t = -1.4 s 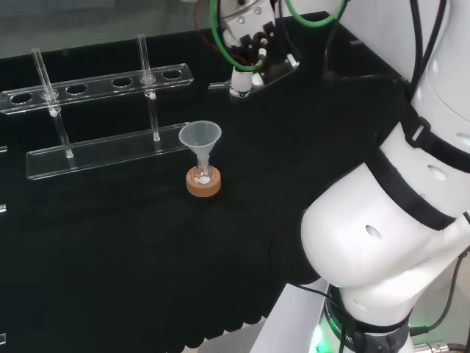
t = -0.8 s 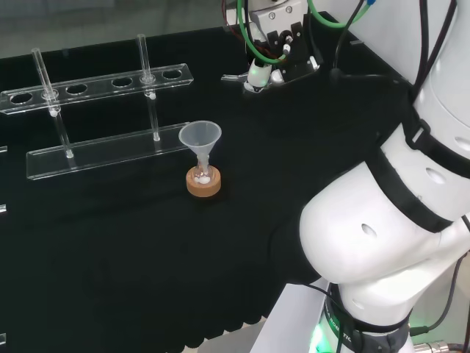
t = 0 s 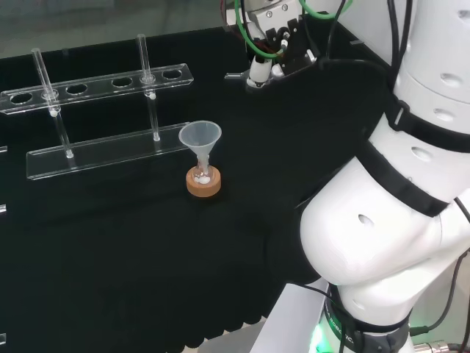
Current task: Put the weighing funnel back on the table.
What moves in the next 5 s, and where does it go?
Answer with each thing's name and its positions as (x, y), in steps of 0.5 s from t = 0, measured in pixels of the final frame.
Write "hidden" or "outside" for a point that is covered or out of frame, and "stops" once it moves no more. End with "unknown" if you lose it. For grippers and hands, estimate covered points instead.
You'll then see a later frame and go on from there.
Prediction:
glass weighing funnel: (249, 79) (245, 83) (243, 93) (241, 105) (239, 115) (236, 124) (234, 126) stops
robot's hand: (261, 79) (256, 81) (252, 94) (250, 109) (248, 118) (244, 124) (243, 127) stops

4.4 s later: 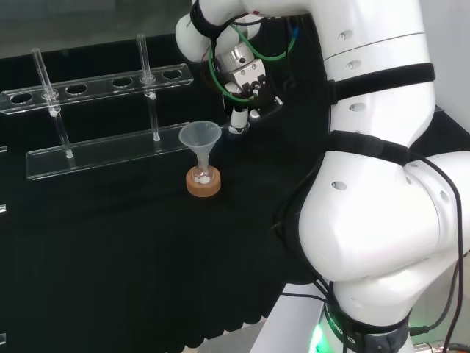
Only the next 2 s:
robot's hand: (239, 128) (239, 127) (238, 127) (236, 122) (236, 108)

